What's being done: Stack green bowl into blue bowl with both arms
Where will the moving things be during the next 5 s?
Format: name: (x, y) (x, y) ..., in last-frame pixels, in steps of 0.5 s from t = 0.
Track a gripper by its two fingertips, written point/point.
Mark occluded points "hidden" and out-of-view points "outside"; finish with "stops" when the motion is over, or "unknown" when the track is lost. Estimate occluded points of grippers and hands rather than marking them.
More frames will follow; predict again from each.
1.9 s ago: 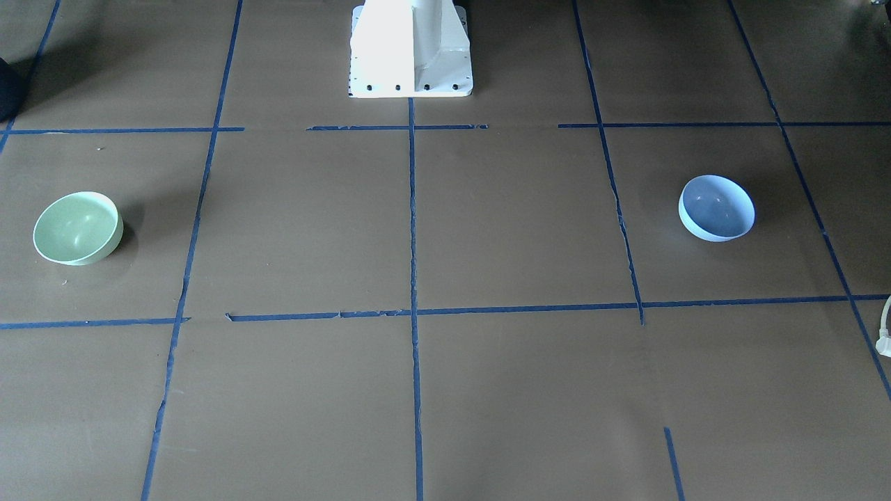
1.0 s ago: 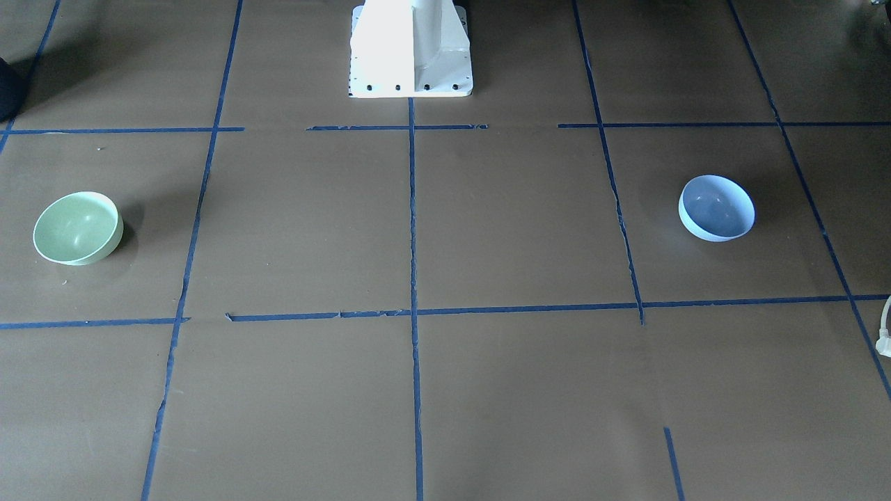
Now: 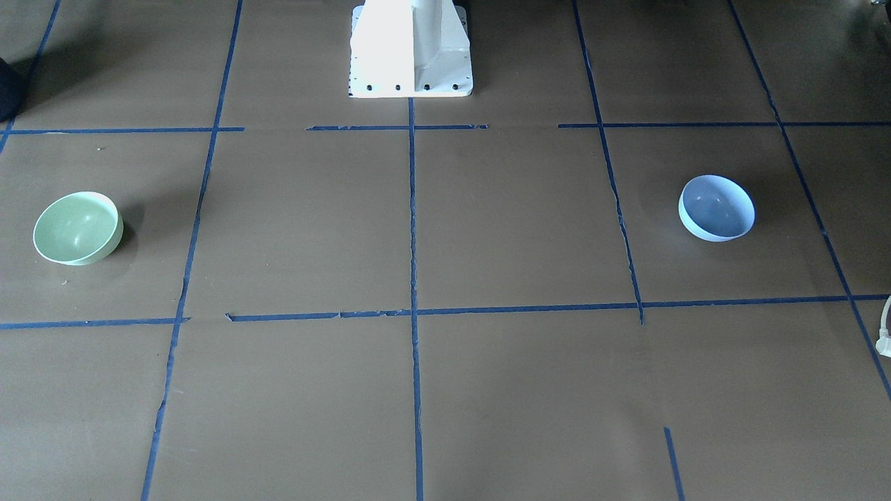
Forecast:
blue bowl: (716, 209) (716, 209) (716, 209) (716, 209) (716, 209) (696, 204) (663, 197) (570, 207) (472, 219) (416, 226) (415, 227)
robot's left gripper: outside outside/(874, 191) (808, 197)/(771, 202) (767, 202)/(730, 208) (757, 202)/(722, 208) (735, 205)/(730, 206) (693, 192)/(691, 192) (565, 200)/(563, 201) (452, 211)/(451, 212) (449, 210)/(435, 214) (484, 182)/(441, 192)

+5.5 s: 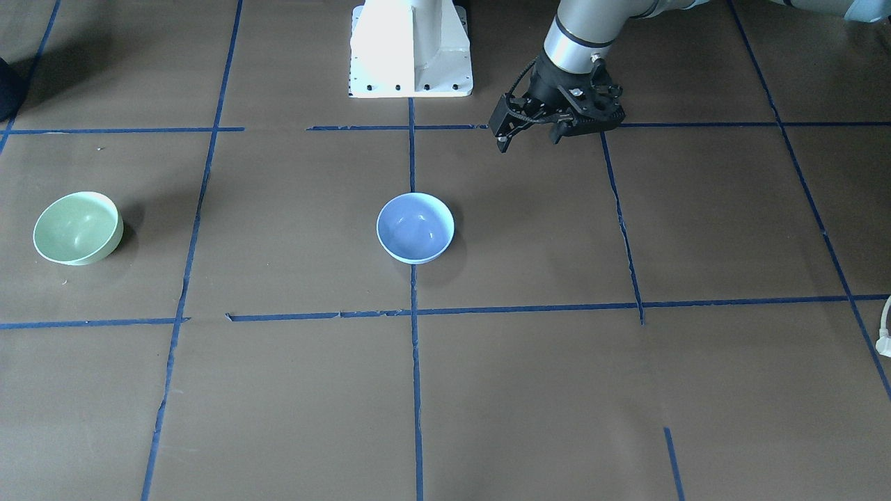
green bowl: (78, 228) (78, 228) (78, 228) (93, 228) (159, 226) (231, 222) (321, 215) (403, 209) (407, 216) (412, 223) (412, 224)
robot's left gripper: (548, 141)/(500, 148) (580, 138)/(533, 146) (587, 138)/(540, 147) (587, 138)/(540, 146) (588, 139)/(541, 147) (603, 143)/(557, 153) (677, 159)/(626, 164) (740, 162)/(686, 166) (785, 162)/(729, 166) (787, 166)/(731, 170) (805, 172)/(750, 180)
robot's right gripper: outside (56, 219)/(12, 222) (85, 223)/(45, 225) (75, 226)/(64, 227) (99, 227)/(97, 227) (241, 233)/(239, 233) (356, 221)/(354, 221) (379, 217)/(376, 217) (389, 213)/(374, 216) (383, 217)/(344, 223) (317, 234)/(271, 240)

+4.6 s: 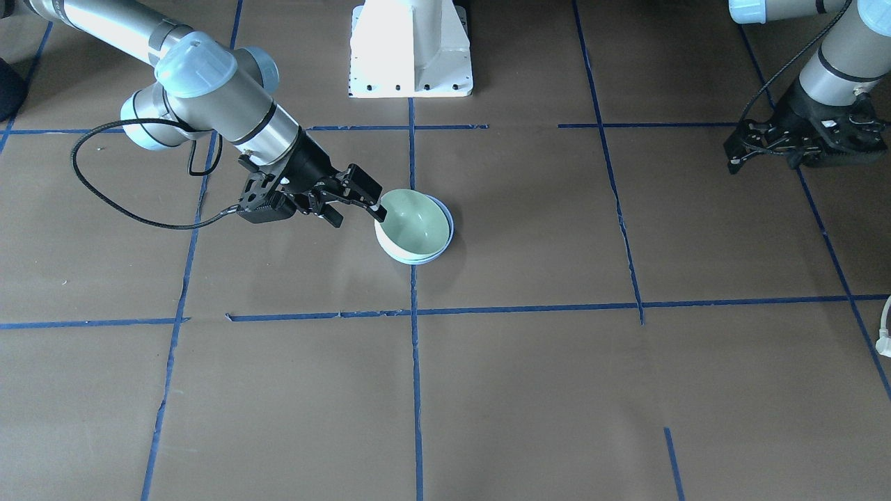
robot's left gripper: (787, 166)/(731, 170) (812, 173)/(758, 182) (878, 179)/(821, 185) outside/(886, 182) outside outside outside stops
robot's right gripper: (378, 218)/(339, 224) (304, 237)/(257, 244) (147, 249)/(95, 268) (9, 235)/outside outside outside outside outside outside stops

